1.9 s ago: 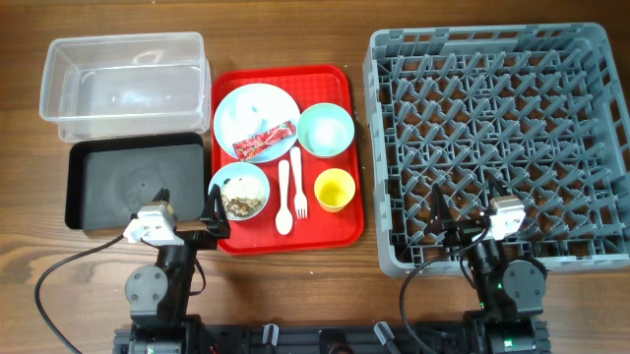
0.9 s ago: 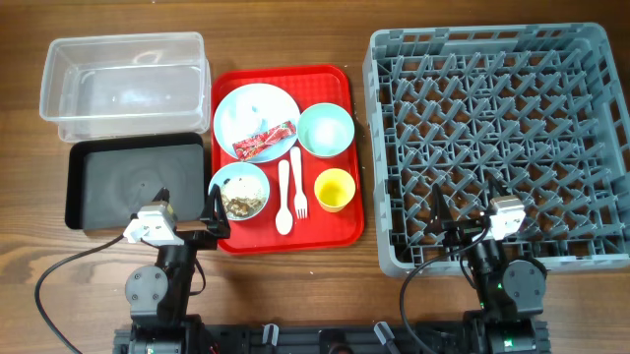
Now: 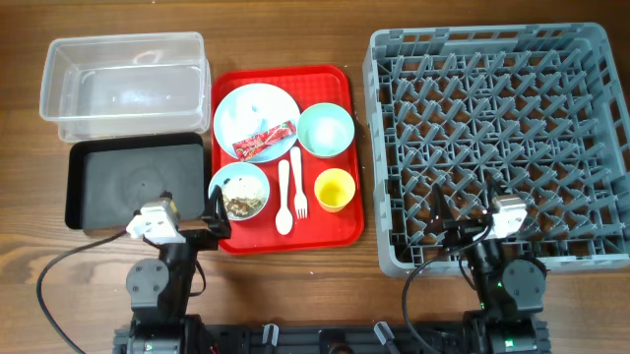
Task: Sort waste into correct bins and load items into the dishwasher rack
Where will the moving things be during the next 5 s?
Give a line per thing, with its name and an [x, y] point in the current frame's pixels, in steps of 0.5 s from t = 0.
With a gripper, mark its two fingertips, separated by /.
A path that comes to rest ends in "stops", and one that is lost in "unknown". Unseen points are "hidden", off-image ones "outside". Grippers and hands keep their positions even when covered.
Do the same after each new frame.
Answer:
crumpled white napkin: [246, 118] [246, 118] hidden hidden [163, 93] stops
red snack wrapper: [264, 141] [264, 141] [264, 141] [264, 141] [264, 141] hidden hidden [129, 76] [119, 99] stops
light blue bowl: [239, 192] [239, 192] [239, 192] [239, 192] [239, 192] [239, 192] [239, 192] [239, 192] [239, 192] [238, 189] [221, 175]
rice and food scraps: [241, 198] [241, 198] [241, 198] [241, 198] [241, 198] [241, 198] [241, 198] [241, 198] [241, 198] [240, 195] [220, 185]
robot's left gripper: [169, 192]/[216, 188] [163, 148]/[213, 132] [230, 104]/[274, 99] [251, 106]/[253, 106] [184, 86]/[223, 80] [252, 133]/[286, 145] [251, 108]/[251, 108] [145, 85]/[183, 71] [256, 183]/[287, 183] [271, 192]/[277, 192] [243, 165]/[243, 165]
robot's right gripper: [436, 185]/[486, 179] [441, 147]/[495, 147] stops

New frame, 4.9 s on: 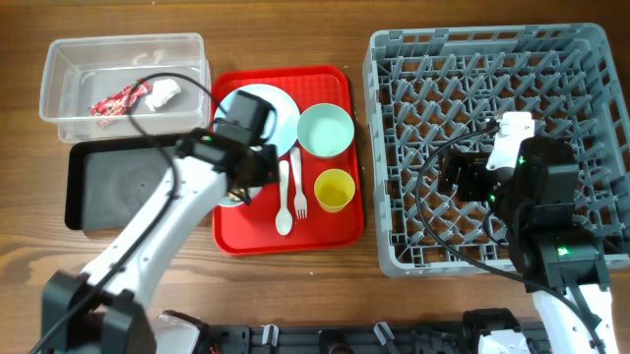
light blue bowl: [234, 178] [170, 165] [161, 155] [155, 150] [149, 142] [227, 170] [243, 183] [239, 187] stops
rice and food scraps: [236, 185] [156, 184] stops
yellow cup: [335, 190] [335, 190] [335, 190] [335, 190] [335, 190] [335, 190] [335, 190] [334, 176] [340, 144] [371, 132] [385, 139]
robot's left gripper: [264, 173]/[264, 173] [178, 149]/[178, 149] [147, 130]/[147, 130] [143, 129]/[143, 129] [137, 124]/[137, 124] [236, 142]/[236, 142] [261, 185]/[274, 184] [317, 179]/[334, 179] [329, 118]/[329, 118] [365, 141]/[365, 141] [360, 144]/[365, 139]
robot's right gripper: [441, 149]/[495, 149] [441, 149]/[495, 149] [441, 150]/[495, 149] [441, 150]/[495, 149] [441, 151]/[495, 149] [440, 152]/[495, 150] [441, 152]/[495, 150] [440, 153]/[495, 151] [399, 151]/[441, 136] [369, 156]/[377, 125] [371, 147]/[381, 132]

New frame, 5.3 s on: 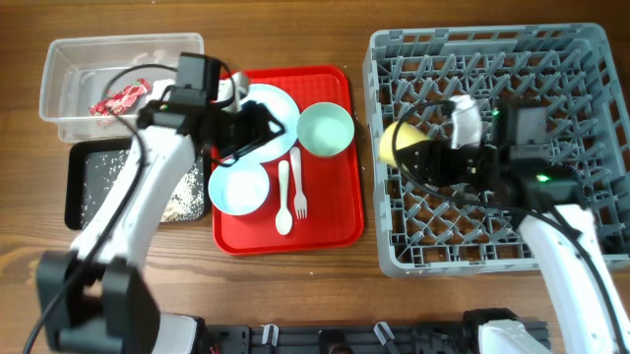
yellow cup: [405, 146] [476, 177] [471, 179] [472, 176] [472, 176] [472, 176] [472, 176] [472, 176] hidden [472, 176] [472, 176]
mint green bowl: [326, 130] [326, 130] [326, 130] [326, 130] [324, 136] [374, 103] [461, 38] [439, 54] [414, 74] hidden [397, 98]
robot's left gripper: [268, 138]/[286, 129] [221, 146]/[245, 137] [216, 153]/[241, 143] [205, 161]/[232, 148] [205, 161]/[232, 148] [205, 161]/[232, 148] [203, 160]/[234, 146] [203, 158]/[235, 143] [203, 158]/[236, 143] [168, 175]/[206, 151] [119, 193]/[158, 154]
robot's right gripper: [402, 152]/[428, 148] [466, 171]/[499, 180] [446, 118]/[494, 128] [316, 139]/[354, 144] [337, 148]/[346, 152] [413, 67]/[413, 67] [475, 37]/[475, 37] [454, 60]/[454, 60] [399, 85]/[423, 79] [321, 129]/[351, 119] [257, 194]/[275, 189]

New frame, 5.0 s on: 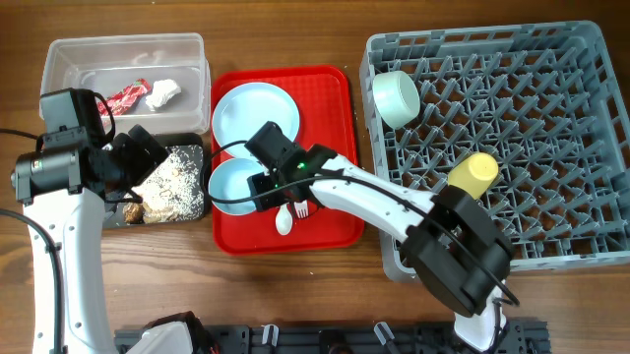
light blue bowl: [239, 187] [311, 129] [505, 33] [515, 47] [492, 61] [475, 73] [459, 85] [445, 95] stops
white plastic fork: [296, 184] [296, 184] [296, 184] [296, 184] [296, 184] [296, 184] [296, 184] [298, 183] [314, 178] [340, 173] [405, 175]
robot's right gripper: [254, 196]/[276, 189] [300, 131]/[301, 131] [547, 26]/[548, 26] [500, 56]/[500, 56] [504, 60]/[505, 60] [442, 84]/[459, 80] [343, 127]/[379, 117] [290, 190]/[320, 179] [313, 183]/[317, 182] [344, 157]/[348, 156] [401, 179]/[407, 179]

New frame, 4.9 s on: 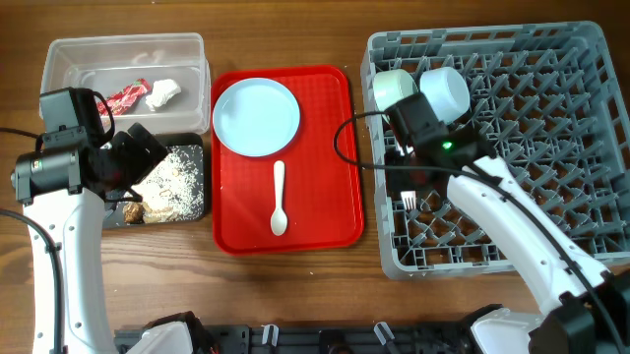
white plastic spoon: [279, 199] [279, 199] [279, 199] hidden [363, 164] [386, 173] [395, 176] stops
light blue plate: [256, 117] [256, 117] [256, 117] [256, 117] [256, 117] [256, 117] [296, 116] [362, 115] [428, 114] [445, 133] [438, 146]
robot's left gripper: [118, 191]/[158, 151] [118, 191]/[158, 151] [118, 191]/[158, 151] [118, 191]/[158, 151] [118, 191]/[158, 152] [118, 191]/[158, 151] [118, 191]/[158, 152] [119, 192]/[158, 153] [119, 192]/[158, 153] [118, 192]/[158, 152] [184, 167]/[233, 153]
robot's right gripper: [404, 174]/[407, 174] [369, 142]/[391, 141] [273, 198]/[297, 188] [296, 198]/[303, 196] [387, 157]/[390, 157] [375, 156]/[402, 154] [281, 130]/[308, 126] [322, 148]/[324, 148] [424, 104]/[425, 104] [488, 130]/[493, 129] [390, 144]/[443, 133]

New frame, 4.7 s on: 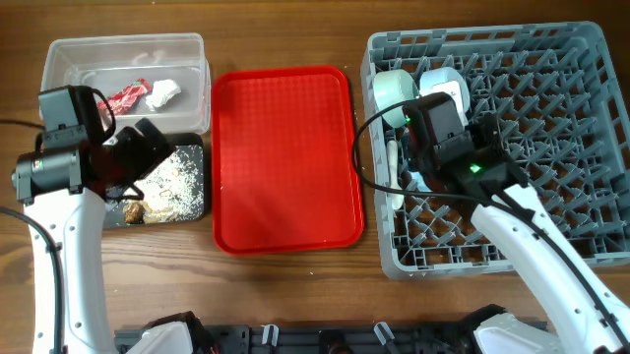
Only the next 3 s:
robot's left gripper: [127, 181]/[168, 145] [184, 198]/[234, 184] [163, 230]/[219, 228] [163, 234]/[219, 232] [163, 235]/[219, 232] [161, 234]/[217, 232] [161, 183]/[211, 183]
robot's right gripper: [426, 138]/[482, 127] [392, 166]/[443, 160] [421, 204]/[473, 195] [452, 172]/[514, 160] [436, 185]/[490, 175] stops

